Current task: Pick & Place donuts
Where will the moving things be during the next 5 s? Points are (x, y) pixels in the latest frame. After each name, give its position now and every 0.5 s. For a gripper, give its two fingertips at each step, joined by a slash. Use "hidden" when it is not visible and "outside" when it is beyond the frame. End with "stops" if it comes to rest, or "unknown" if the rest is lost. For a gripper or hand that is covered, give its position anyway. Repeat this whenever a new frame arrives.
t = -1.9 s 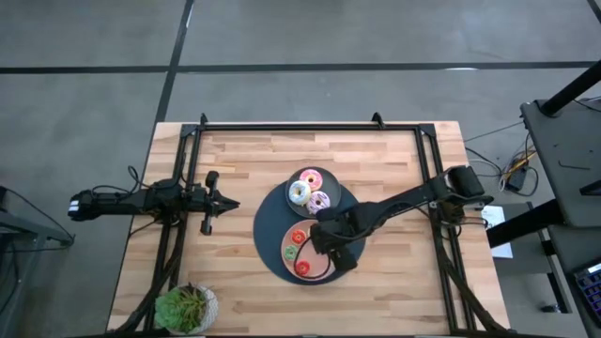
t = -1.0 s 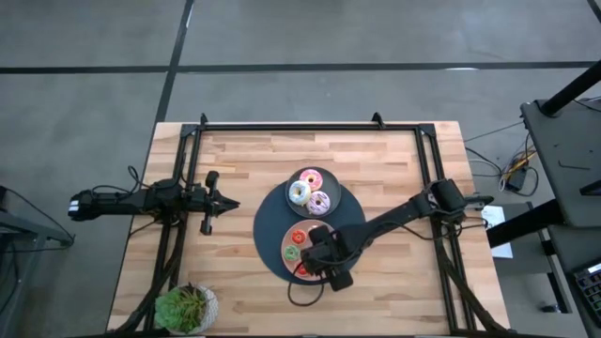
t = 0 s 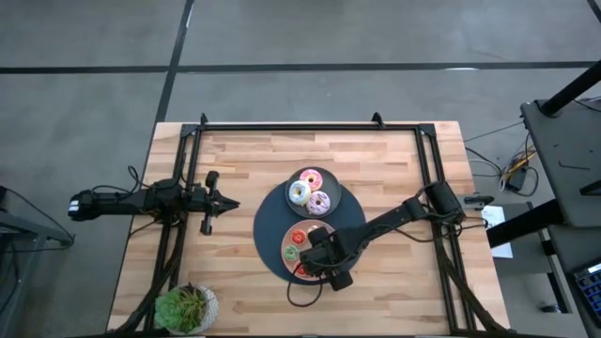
right gripper: (319, 257)/(326, 271) (317, 254)/(327, 272) (317, 247)/(328, 267) (318, 240)/(328, 260) (325, 216)/(331, 235) (348, 198)/(350, 213) (360, 197)/(361, 205) (362, 197)/(362, 201) (364, 198)/(364, 200) (368, 198)/(368, 200) (374, 197)/(374, 199)

